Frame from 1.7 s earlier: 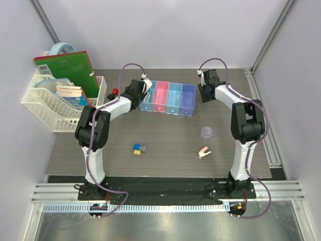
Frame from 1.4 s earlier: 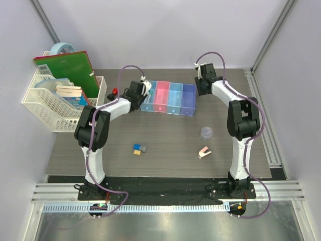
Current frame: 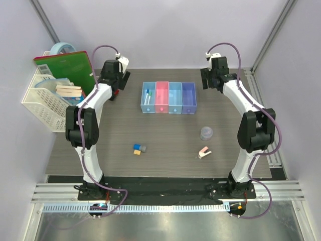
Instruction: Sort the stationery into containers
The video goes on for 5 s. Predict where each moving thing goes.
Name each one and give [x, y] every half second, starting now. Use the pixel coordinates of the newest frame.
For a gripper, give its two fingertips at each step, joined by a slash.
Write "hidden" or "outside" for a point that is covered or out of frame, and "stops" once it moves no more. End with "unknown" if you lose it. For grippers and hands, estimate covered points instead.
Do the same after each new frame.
red and black stamp: [113, 94] hidden hidden hidden hidden hidden hidden hidden hidden hidden [160, 93]
robot's left gripper: [106, 77]/[120, 83] [107, 89]/[120, 96] [106, 93]/[118, 99] [107, 93]/[118, 99] [108, 94]/[116, 99] [108, 97]/[113, 100] [109, 101]/[114, 104] [128, 92]/[133, 97] [145, 97]/[150, 103] [149, 101]/[153, 108] [152, 102]/[156, 109]
robot's right gripper: [206, 85]/[219, 82] [207, 88]/[220, 85] [207, 89]/[220, 87] [207, 89]/[220, 86] [208, 87]/[221, 84] [208, 87]/[221, 84] [204, 87]/[220, 82] [189, 86]/[202, 81] [176, 87]/[183, 85] [165, 95]/[170, 92] [159, 100]/[163, 97]

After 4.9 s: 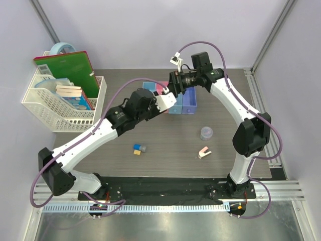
robot's left gripper: [152, 102]/[156, 109] [153, 102]/[156, 109] [152, 100]/[157, 110] [143, 93]/[154, 111] [125, 102]/[138, 116] [126, 115]/[139, 128] [126, 118]/[139, 130] [127, 121]/[140, 132] [130, 127]/[142, 138] [132, 133]/[136, 148] [137, 133]/[136, 148]
robot's right gripper: [160, 99]/[164, 96] [160, 101]/[162, 99] [160, 101]/[162, 100] [163, 94]/[166, 92] [166, 90]/[170, 86] [163, 86]/[167, 81] [160, 92]/[163, 87] [160, 93]/[167, 83] [164, 78]/[173, 67] [178, 97]/[188, 86] [185, 96]/[196, 85]

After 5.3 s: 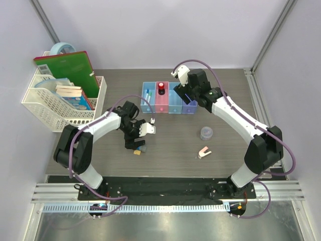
blue and grey cylindrical stamp: [140, 148] [140, 148] hidden [140, 147] [140, 146] [139, 146] [140, 144] [143, 138] [144, 117] [132, 99] [126, 94]
robot's left gripper: [137, 136]/[136, 149] [142, 134]/[141, 148] [148, 141]/[145, 154] [147, 141]/[146, 153] [148, 144]/[148, 148] [147, 140]/[147, 149] [145, 139]/[145, 147] [146, 138]/[147, 142] [150, 107]/[153, 111] [130, 90]/[135, 91] [121, 82]/[126, 82]
robot's right gripper: [185, 95]/[197, 85] [185, 96]/[196, 86] [186, 95]/[198, 85] [187, 94]/[199, 84] [187, 94]/[199, 83] [187, 94]/[200, 83] [187, 94]/[200, 83] [188, 93]/[200, 83] [189, 93]/[202, 84] [182, 96]/[191, 92] [175, 98]/[183, 90]

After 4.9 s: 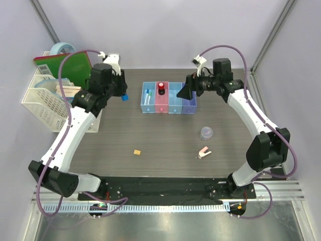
blue and grey cylindrical stamp: [124, 95] [134, 91] [143, 86] [144, 86] [145, 88] [146, 88] [145, 88] [145, 88] [144, 89] [143, 91] [144, 92]
robot's left gripper: [120, 85]/[126, 86] [138, 82]/[143, 82] [143, 80]/[148, 80] [142, 78]/[146, 77] [143, 85]/[148, 85] [145, 84]/[149, 83] [145, 81]/[149, 80] [145, 84]/[149, 83] [145, 84]/[149, 83] [140, 90]/[152, 88] [117, 81]/[131, 77]
robot's right gripper: [177, 96]/[185, 90] [184, 96]/[195, 84] [187, 112]/[193, 98] [166, 112]/[167, 101] [152, 100]/[151, 93] [149, 101]/[147, 95] [146, 97]/[146, 92] [145, 95]/[145, 90] [144, 93]/[143, 91] [143, 94]/[142, 91] [148, 98]/[148, 94]

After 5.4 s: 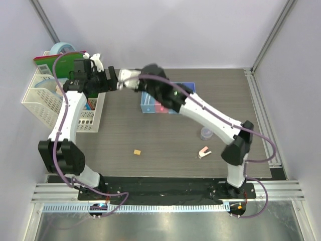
blue and grey cylindrical stamp: hidden [161, 91] [161, 92] [161, 98] [161, 100] stops
robot's left gripper: [107, 88]/[121, 85] [103, 106]/[118, 109] [107, 118]/[120, 124] [109, 120]/[121, 126] [110, 122]/[122, 128] [111, 123]/[123, 128] [113, 124]/[124, 129] [114, 123]/[126, 128] [114, 126]/[125, 130] [123, 138]/[131, 149] [128, 140]/[132, 153]
robot's right gripper: [146, 78]/[147, 73] [162, 89]/[164, 84] [162, 93]/[164, 89] [163, 100]/[164, 96] [163, 102]/[164, 98] [163, 101]/[164, 97] [161, 102]/[165, 93] [161, 97]/[166, 88] [167, 94]/[173, 83] [190, 130]/[195, 118] [200, 135]/[205, 124]

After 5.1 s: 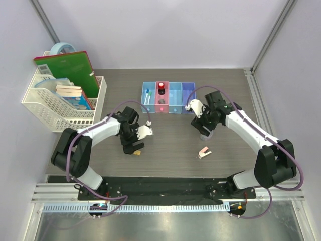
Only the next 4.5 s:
small orange eraser: [137, 152] hidden [138, 150] hidden hidden hidden hidden hidden hidden [176, 102]
robot's left gripper: [129, 140]/[132, 154] [134, 145]/[134, 158] [135, 146]/[135, 151] [136, 147]/[136, 157] [139, 147]/[139, 154] [139, 147]/[139, 151] [153, 115]/[154, 120] [169, 97]/[171, 101] [172, 93]/[175, 96] [172, 92]/[177, 99]
robot's right gripper: [201, 133]/[207, 122] [207, 129]/[215, 119] [209, 127]/[218, 118] [209, 127]/[218, 119] [209, 127]/[218, 119] [209, 130]/[217, 122] [205, 133]/[214, 125] [199, 136]/[208, 127] [201, 137]/[211, 128] [202, 135]/[210, 128]

